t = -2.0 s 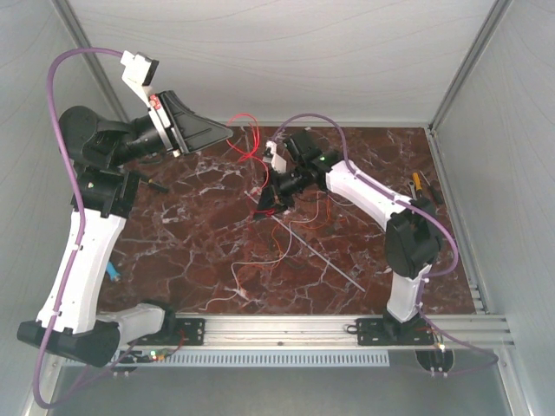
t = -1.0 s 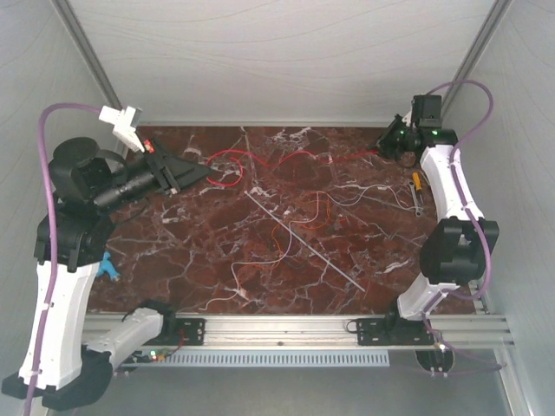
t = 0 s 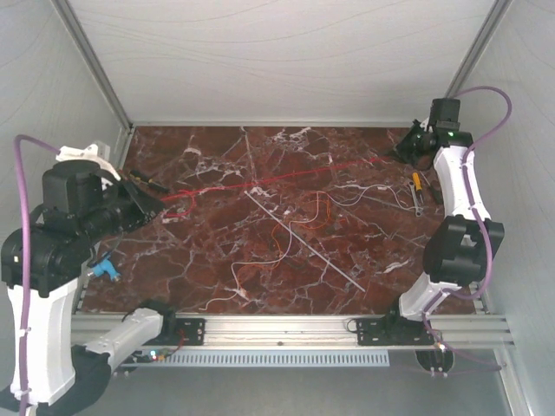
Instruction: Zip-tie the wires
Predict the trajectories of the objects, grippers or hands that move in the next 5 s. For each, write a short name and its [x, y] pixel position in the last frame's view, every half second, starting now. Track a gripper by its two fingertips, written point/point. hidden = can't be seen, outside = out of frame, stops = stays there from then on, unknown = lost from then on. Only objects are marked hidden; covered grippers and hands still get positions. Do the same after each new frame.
red wire: [258, 181] [275, 212] [283, 239] [287, 249] [289, 253] stops
robot's left gripper: [163, 203]/[163, 203] [208, 243]/[208, 243] [220, 272]/[220, 272] [219, 283]/[219, 283] [220, 288]/[227, 286] [207, 272]/[237, 265] [196, 234]/[228, 228] [200, 214]/[231, 207] [199, 215]/[228, 208] [201, 219]/[230, 211] [214, 201]/[241, 194]
robot's right gripper: [387, 153]/[387, 153] [376, 160]/[376, 160] [357, 175]/[357, 175] [350, 176]/[350, 176] [344, 182]/[349, 186] [343, 161]/[358, 169] [341, 150]/[366, 161] [308, 156]/[330, 163] [284, 155]/[301, 162] [283, 160]/[288, 162] [283, 157]/[283, 157]

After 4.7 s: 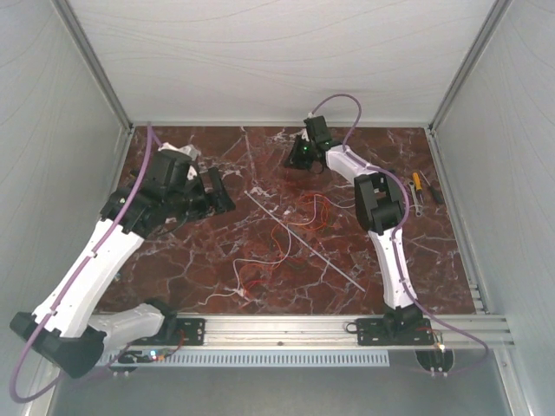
thin red wire: [283, 170] [284, 162] [282, 148] [277, 129] [272, 110] [256, 82] [244, 81] [238, 93] [242, 107] [233, 114] [199, 108]
robot's left gripper: [206, 214]/[234, 206] [218, 184]/[245, 178] [241, 166]/[260, 156] [245, 155]/[259, 142] [223, 136]/[240, 125] [189, 110]/[211, 102] [174, 76]/[190, 75] [201, 88]/[208, 88] [208, 94]/[208, 94] [192, 78]/[192, 78] [160, 71]/[160, 71]
robot's right gripper: [284, 164]/[284, 164] [288, 154]/[288, 154] [294, 147]/[294, 147] [294, 142]/[294, 142] [288, 98]/[288, 98] [274, 51]/[274, 51] [260, 42]/[260, 42] [245, 53]/[245, 53] [246, 62]/[246, 62] [241, 77]/[244, 75] [217, 90]/[220, 88]

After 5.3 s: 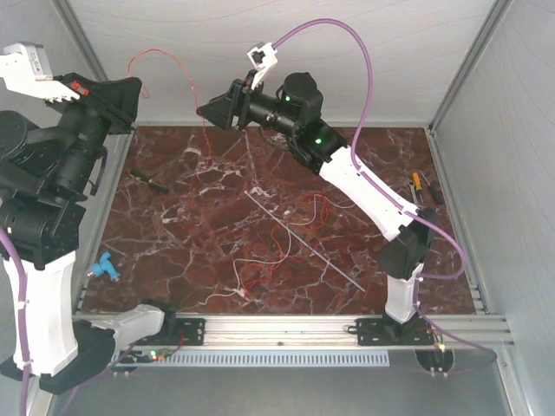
thin red wire: [185, 118] [176, 111] [178, 101] [177, 92] [175, 88] [180, 95] [182, 92] [196, 83] [197, 84] [198, 87] [203, 85]
robot's left gripper: [141, 78]/[141, 78] [137, 72]/[137, 72] [128, 54]/[128, 54] [118, 22]/[118, 22] [92, 1]/[92, 1] outside outside outside outside outside outside
robot's right gripper: [200, 110]/[210, 103] [205, 133]/[224, 119] [230, 130]/[252, 113] [243, 131]/[267, 119] [235, 163]/[252, 144] [182, 184]/[192, 157] [176, 212]/[182, 185] [172, 188]/[184, 162] [180, 180]/[194, 159] [179, 190]/[188, 174] [179, 184]/[185, 167]

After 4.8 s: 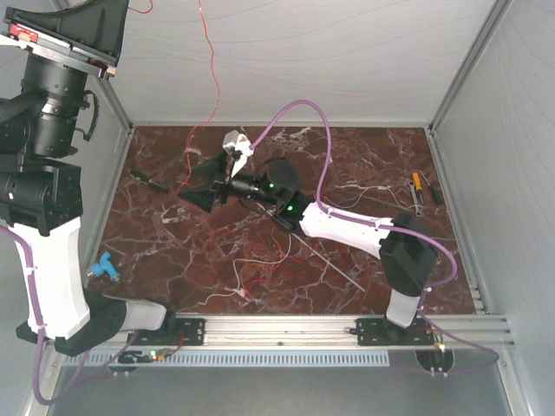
thin red wire: [199, 86] [208, 83] [224, 83] [252, 86] [270, 130] [271, 197] [269, 230] [270, 239] stops
robot's left gripper: outside outside outside [159, 47]/[159, 47] [209, 158]/[209, 158] [218, 247]/[218, 247] [211, 291]/[211, 291] [221, 304]/[221, 304] [228, 308]/[228, 308] [223, 310]/[235, 305] [214, 306]/[244, 293]
robot's right gripper: [179, 191]/[186, 174] [179, 181]/[186, 163] [182, 172]/[182, 172] [276, 135]/[276, 135] [355, 143]/[355, 143] [355, 178]/[355, 178] [340, 195]/[340, 195] [342, 204]/[342, 204] [339, 206]/[344, 205] [337, 205]/[353, 202] [341, 195]/[366, 193]

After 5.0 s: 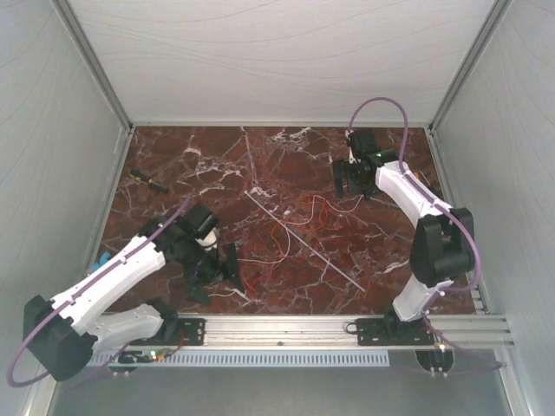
robot's left gripper: [214, 306]/[244, 293] [222, 261]/[247, 254] [245, 221]/[264, 221] [248, 202]/[261, 203] [259, 227]/[270, 228] [249, 235]/[260, 236] [245, 238]/[256, 239] [245, 235]/[256, 235] [250, 203]/[263, 199] [261, 180]/[269, 176] [266, 178]/[272, 176]
robot's right gripper: [341, 195]/[366, 193] [348, 197]/[373, 202] [348, 232]/[366, 243] [324, 269]/[344, 272] [322, 271]/[340, 268] [324, 269]/[332, 267] [325, 269]/[325, 269] [316, 271]/[316, 271] [318, 274]/[319, 273] [321, 282]/[324, 281] [322, 284]/[324, 283]

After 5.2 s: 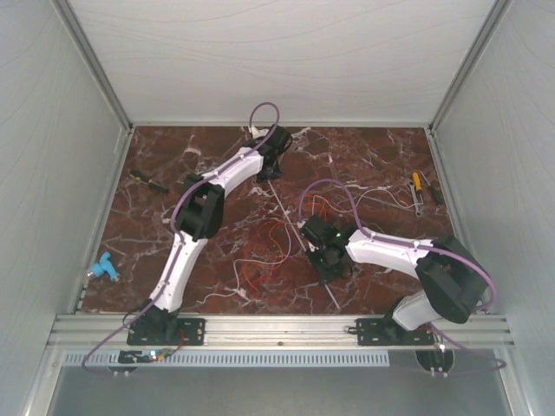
long white zip tie: [302, 243] [296, 244] [290, 246] [289, 251] [292, 259] [296, 267] [293, 268] [293, 265] [295, 256] stops
robot's left gripper: [265, 179]/[271, 178] [264, 177]/[268, 177] [268, 175]/[268, 175] [270, 181]/[270, 181] [269, 189]/[269, 189] [268, 192]/[268, 192] [267, 196]/[267, 196] [267, 196]/[267, 196] [265, 197]/[265, 197] [260, 194]/[260, 194] [256, 188]/[256, 188]
robot's right gripper: [321, 284]/[323, 283] [319, 286]/[321, 285] [318, 287]/[320, 286] [312, 285]/[319, 282] [308, 299]/[322, 295] [309, 313]/[323, 310] [317, 324]/[330, 323] [313, 325]/[318, 325] [319, 312]/[319, 312] [320, 308]/[320, 308] [322, 304]/[322, 304]

